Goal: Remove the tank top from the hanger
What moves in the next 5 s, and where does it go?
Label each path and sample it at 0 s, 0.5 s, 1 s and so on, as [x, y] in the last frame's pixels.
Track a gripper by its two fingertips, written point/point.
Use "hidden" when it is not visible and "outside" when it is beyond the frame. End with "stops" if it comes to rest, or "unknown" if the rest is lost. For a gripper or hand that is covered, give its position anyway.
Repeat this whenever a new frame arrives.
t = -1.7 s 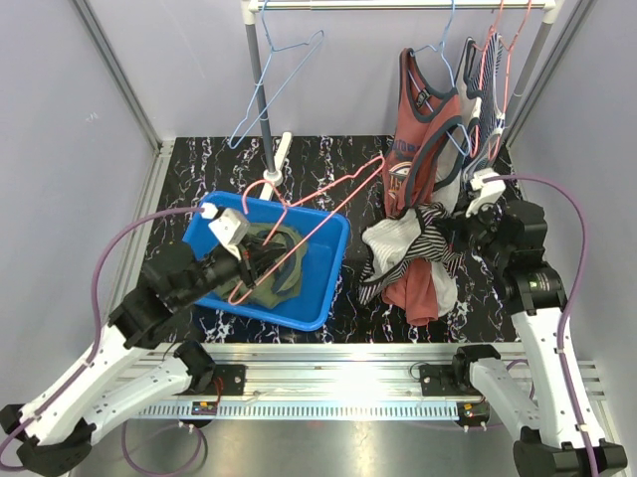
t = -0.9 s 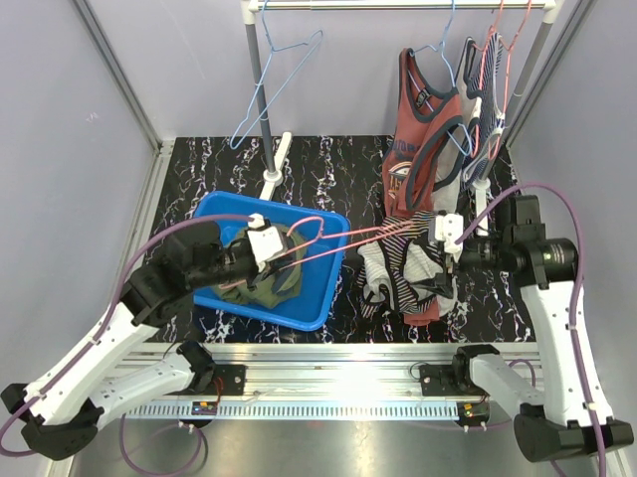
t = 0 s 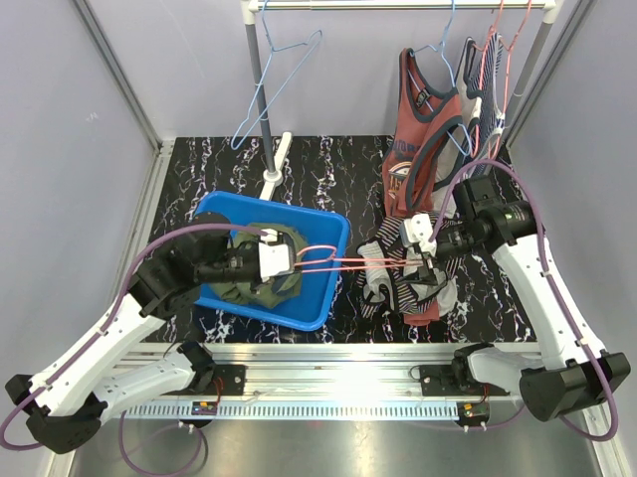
pink wire hanger: [331, 262] [347, 261] [355, 261] [355, 264] [345, 262] [332, 254] [329, 253] [326, 254] [343, 195] [366, 122] [376, 66]
robot's left gripper: [302, 269]/[302, 269] [296, 240]/[305, 276] [288, 230]/[307, 270] [321, 246]/[330, 275] [332, 260]/[332, 260] [311, 244]/[311, 244] [305, 241]/[305, 241] [302, 243]/[302, 243] [279, 199]/[301, 237] [212, 190]/[253, 218] [200, 213]/[240, 226]
robot's right gripper: [395, 282]/[388, 251] [396, 278]/[393, 263] [397, 281]/[398, 268] [401, 285]/[402, 269] [402, 289]/[402, 273] [396, 292]/[398, 270] [396, 295]/[398, 270] [397, 289]/[398, 281] [399, 262]/[399, 262] [419, 189]/[419, 189] [408, 139]/[408, 139]

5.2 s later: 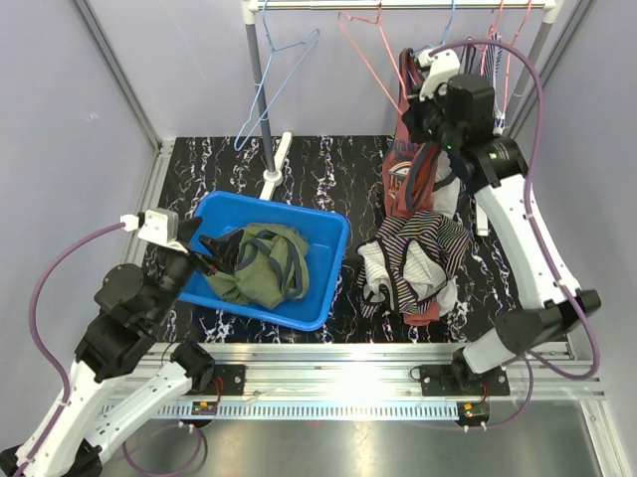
pink wire hanger: [376, 48] [345, 67] [327, 70] [313, 77] stops
black and white striped tank top: [410, 262] [410, 262] [410, 262] [410, 262] [410, 262] [409, 263] [399, 240] [303, 191] [263, 168] [258, 209] [262, 241]
robot's left gripper: [202, 218]/[241, 228] [207, 223]/[244, 231] [218, 222]/[254, 228] [297, 216]/[328, 231] [375, 260]/[409, 264] [383, 285]/[403, 281] [390, 251]/[390, 251] [299, 139]/[299, 139] [249, 128]/[249, 128] [248, 166]/[248, 166] [269, 257]/[275, 255]
robot's right gripper: [405, 117]/[405, 117] [374, 127]/[374, 127] [357, 129]/[357, 129] [384, 162]/[414, 137] [438, 233]/[473, 217] [444, 241]/[480, 236] [445, 239]/[482, 233] [444, 236]/[479, 231] [442, 239]/[477, 234] [440, 240]/[474, 234] [425, 239]/[452, 218]

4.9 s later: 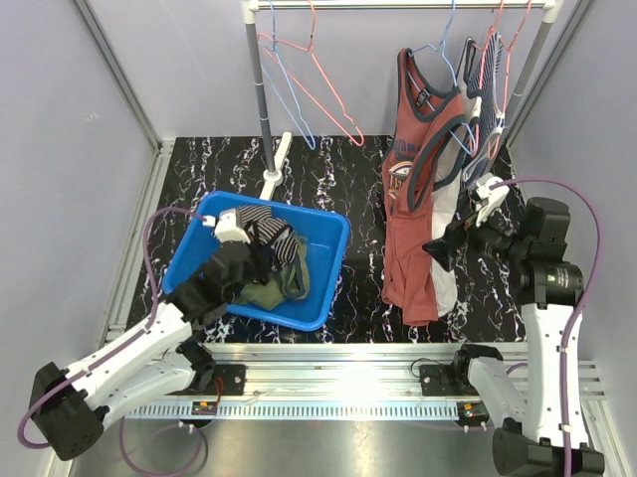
red tank top with dark trim: [418, 189] [418, 189] [418, 189] [413, 186] [413, 186] [410, 187] [408, 201] [409, 232] [404, 244] [401, 252] [397, 258]
light blue wire hanger: [445, 80] [445, 80] [445, 80] [438, 80] [435, 81] [428, 85] [425, 118] [421, 183] [397, 212] [382, 234] [377, 241]
robot's left gripper: [269, 249]/[272, 249] [255, 257]/[284, 248] [239, 245]/[271, 241] [232, 242]/[264, 240] [237, 237]/[268, 237] [244, 232]/[274, 236] [259, 227]/[288, 240] [274, 215]/[302, 241] [317, 196]/[335, 234] [344, 209]/[348, 241] [350, 237]/[350, 237]
robot's right gripper: [425, 245]/[452, 224] [436, 140]/[464, 128] [434, 104]/[462, 97] [444, 104]/[457, 102] [451, 97]/[451, 97] [448, 100]/[448, 100] [449, 139]/[449, 139] [451, 205]/[451, 205] [438, 233]/[438, 233] [424, 254]/[424, 254] [422, 253]/[423, 252]

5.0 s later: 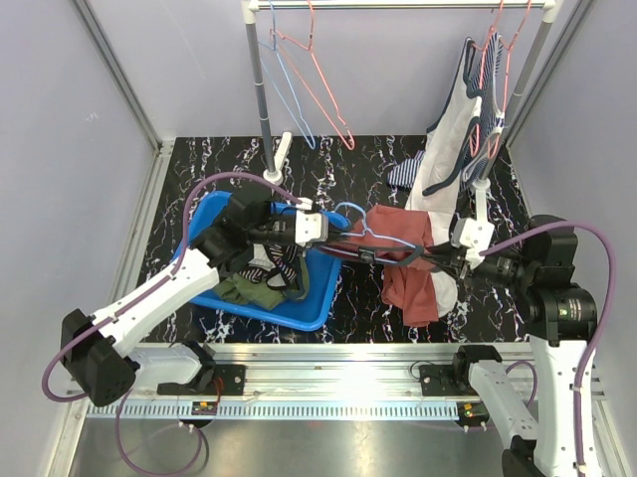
light blue wire hanger: [376, 241] [383, 204] [387, 213] [389, 213] [389, 210] [386, 205] [374, 206] [364, 218] [361, 223] [347, 233] [341, 234]
robot's left gripper: [350, 236]/[350, 236] [347, 215]/[347, 215] [357, 230]/[357, 230] [360, 231]/[360, 231] [362, 229]/[362, 229] [369, 224]/[369, 224] [345, 228]/[345, 228] [322, 239]/[322, 239] [332, 242]/[332, 242] [320, 247]/[320, 247] [309, 245]/[309, 245]
robot's right gripper: [422, 254]/[424, 249] [432, 216]/[466, 198] [420, 205]/[447, 197] [416, 205]/[438, 196] [416, 203]/[437, 195] [424, 198]/[424, 198] [452, 184]/[452, 184] [459, 192]/[459, 192] [459, 179]/[459, 179] [476, 195]/[476, 195] [460, 205]/[460, 205]

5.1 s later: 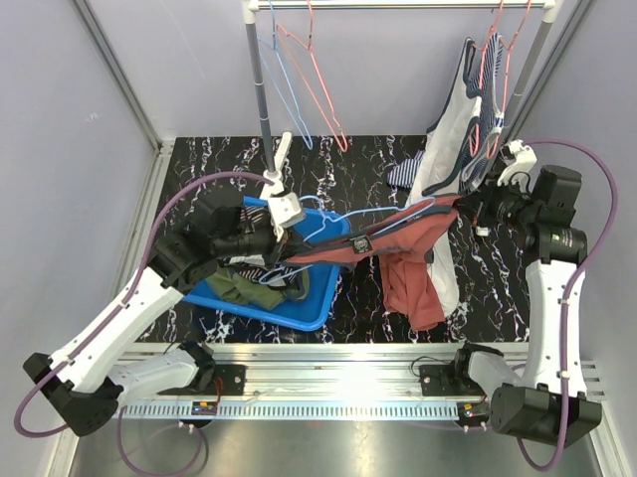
red tank top with dark trim: [398, 254] [389, 269] [382, 270] [377, 270] [377, 269] [386, 271] [391, 272] [394, 272] [395, 271] [393, 267] [390, 264]
light blue wire hanger: [341, 233] [384, 200] [384, 216] [373, 239] [371, 244] [391, 240] [421, 246] [434, 247] [436, 237] [426, 226] [421, 230]
robot's left gripper: [310, 246]/[310, 246] [354, 221]/[354, 221] [346, 235]/[346, 235] [339, 246]/[339, 246] [342, 249]/[342, 249] [322, 213]/[337, 249] [310, 215]/[335, 246] [310, 215]/[336, 244] [332, 228]/[359, 246] [354, 233]/[370, 242] [337, 223]/[337, 223]
robot's right gripper: [455, 203]/[455, 203] [444, 236]/[458, 230] [436, 249]/[445, 223] [422, 252]/[425, 221] [419, 245]/[419, 243] [442, 245]/[442, 245] [485, 262]/[485, 262] [483, 271]/[483, 271] [472, 247]/[472, 247] [468, 244]/[468, 244] [470, 255]/[470, 255]

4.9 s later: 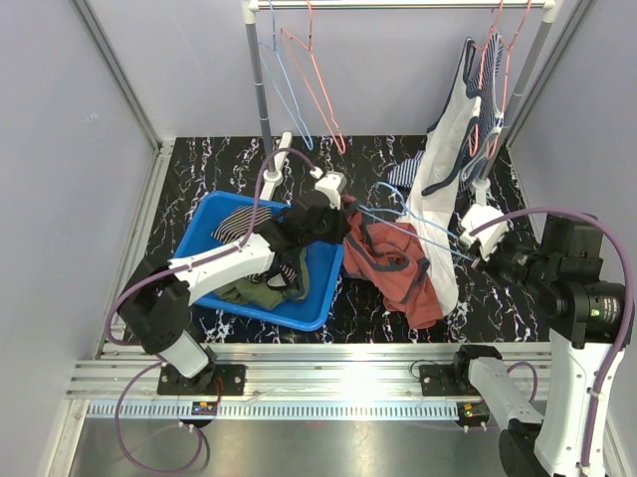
red tank top with dark trim: [391, 263] [388, 266] [390, 268] [387, 269] [387, 269] [387, 269] [387, 269] [387, 269] [389, 264] [382, 237] [303, 222]
light blue wire hanger: [421, 229] [424, 229] [435, 179] [403, 78] [357, 69] [346, 69] [345, 72] [344, 74] stops
robot's left gripper: [348, 227]/[348, 227] [334, 222]/[335, 222] [353, 230]/[371, 252] [313, 226]/[336, 258] [270, 228]/[302, 250] [293, 235]/[320, 262] [369, 252]/[377, 290] [388, 275]/[397, 306] [391, 285]/[391, 286] [369, 215]/[370, 217] [272, 202]/[274, 203]
robot's right gripper: [470, 252]/[470, 252] [469, 267]/[469, 267] [464, 207]/[464, 207] [431, 113]/[431, 113] [384, 102]/[384, 102] [369, 110]/[383, 101] [406, 168]/[435, 138] [447, 232]/[480, 214] [450, 238]/[484, 224] stops

